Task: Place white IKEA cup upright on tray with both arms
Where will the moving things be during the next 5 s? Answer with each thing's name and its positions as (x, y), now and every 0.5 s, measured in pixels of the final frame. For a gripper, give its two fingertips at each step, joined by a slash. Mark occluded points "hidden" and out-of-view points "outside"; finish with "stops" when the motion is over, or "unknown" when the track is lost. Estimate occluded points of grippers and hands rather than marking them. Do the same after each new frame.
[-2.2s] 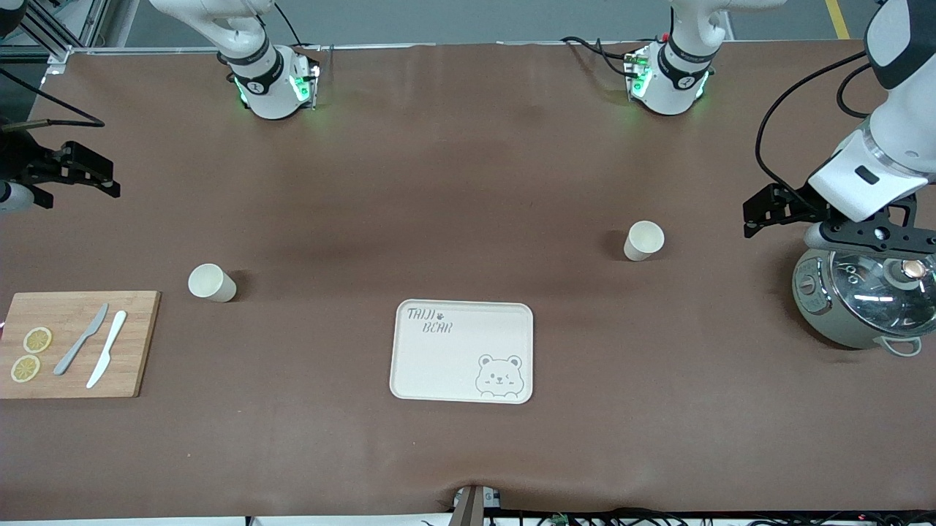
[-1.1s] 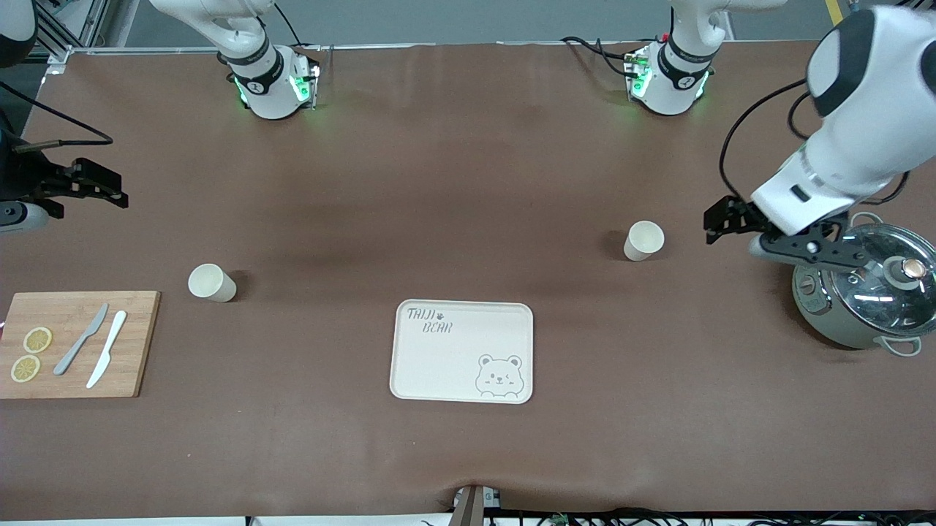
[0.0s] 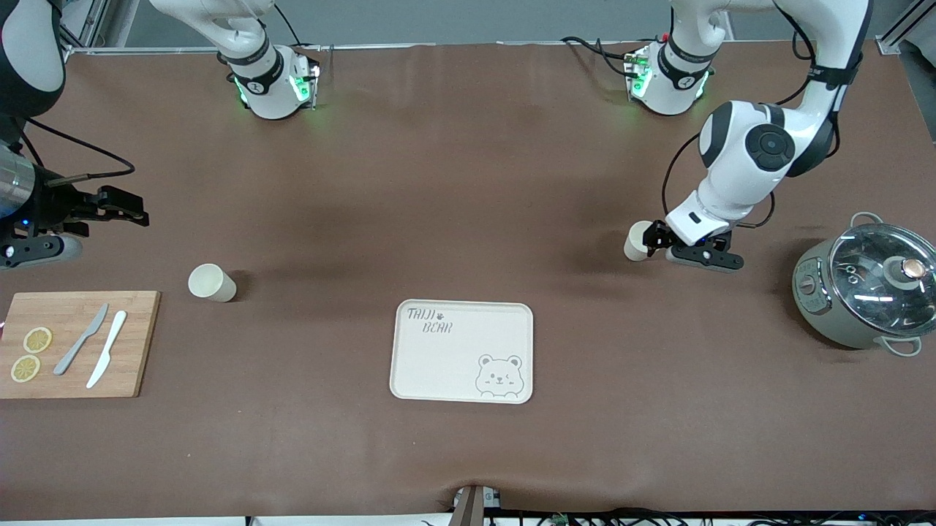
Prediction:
white cup: (643, 241) (643, 241) (643, 241) (643, 241) (643, 241) (643, 244) (644, 254) (639, 265) (611, 277) (575, 292) (539, 306)
robot's left gripper: (651, 254)/(692, 262) (644, 249)/(683, 257) (643, 244)/(682, 251) (644, 243)/(681, 249) (645, 245)/(670, 249) (654, 249)/(656, 249) (657, 258)/(658, 258) (656, 272)/(658, 272) (625, 280)/(627, 280) (592, 301)/(594, 301) (551, 313)/(552, 313)
robot's right gripper: (90, 231)/(145, 220) (92, 231)/(147, 221) (100, 234)/(153, 224) (101, 233)/(154, 223) (100, 235)/(153, 224) (101, 226)/(156, 215) (105, 224)/(160, 212) (101, 224)/(155, 212) (107, 226)/(160, 214) (113, 227)/(165, 217) (117, 232)/(167, 222)

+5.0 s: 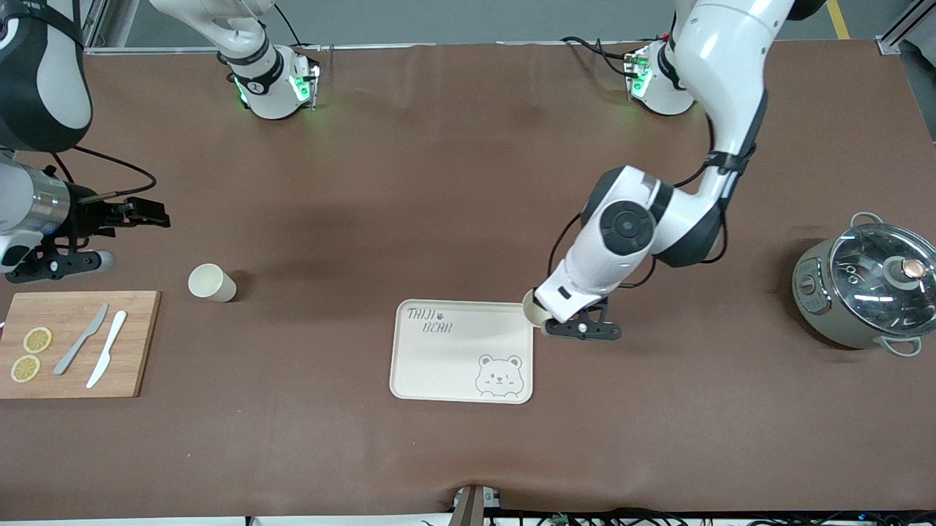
white cup: (541, 305) (513, 313) (506, 320) (504, 324) stops
robot's left gripper: (554, 313)/(556, 313) (522, 319)/(524, 319) (519, 326)/(520, 326) (516, 330)/(518, 330) (512, 330)/(514, 330) (500, 331)/(522, 333) (489, 331)/(529, 334) (514, 326)/(557, 329) (584, 307)/(633, 313) (686, 286)/(739, 296) (725, 262)/(779, 271)
robot's right gripper: (116, 231)/(167, 222) (130, 249)/(178, 240) (128, 250)/(174, 244) (134, 254)/(178, 249) (137, 260)/(180, 257) (142, 267)/(183, 265) (155, 277)/(191, 275) (171, 282)/(202, 280) (186, 283)/(204, 282) (196, 282)/(197, 282) (196, 274)/(197, 274)

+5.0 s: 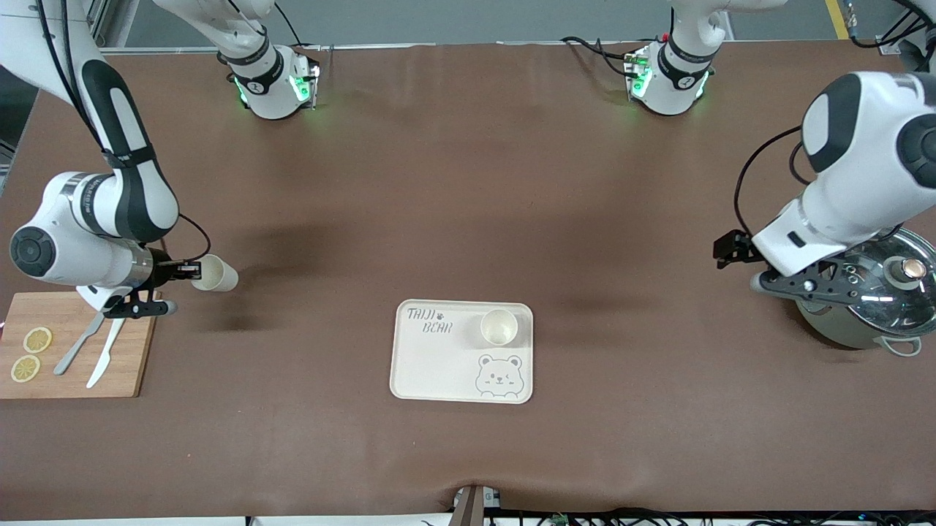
white cup: (215, 273) (224, 275) (267, 283) (315, 293) (366, 306) (404, 318) (415, 324) stops
robot's left gripper: (722, 264)/(776, 273) (747, 233)/(802, 240) (748, 215)/(803, 221) stops
robot's right gripper: (196, 274)/(197, 274) (205, 276)/(206, 276) (248, 283)/(249, 283) (295, 283)/(296, 283) (354, 293)/(355, 293) (397, 313)/(398, 314) (406, 316)/(407, 317) (404, 317)/(406, 319) (385, 306)/(409, 323) (357, 295)/(391, 321) (314, 267)/(350, 296)

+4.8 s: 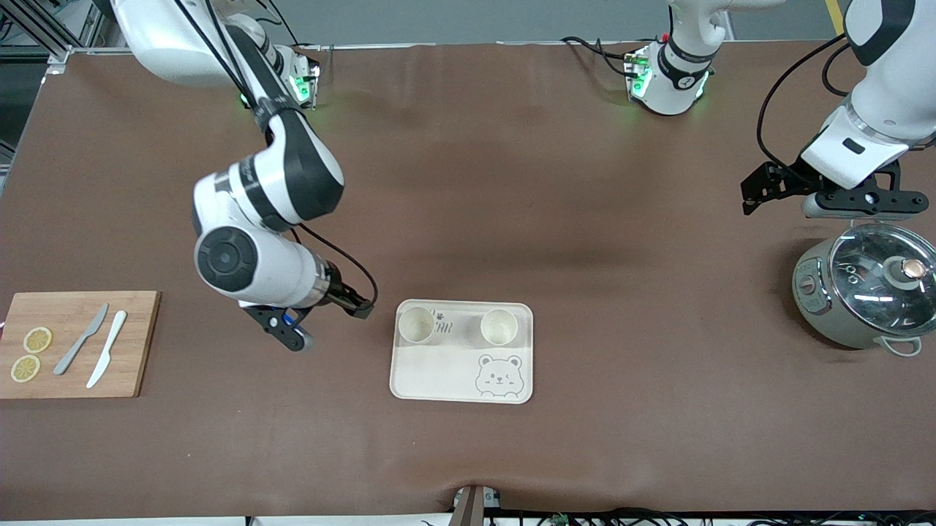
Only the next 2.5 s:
robot's right gripper: (330, 276)/(366, 303) (267, 253)/(305, 283) (196, 236)/(241, 258) (124, 218)/(175, 226) (75, 192)/(132, 188) (73, 181)/(135, 171)

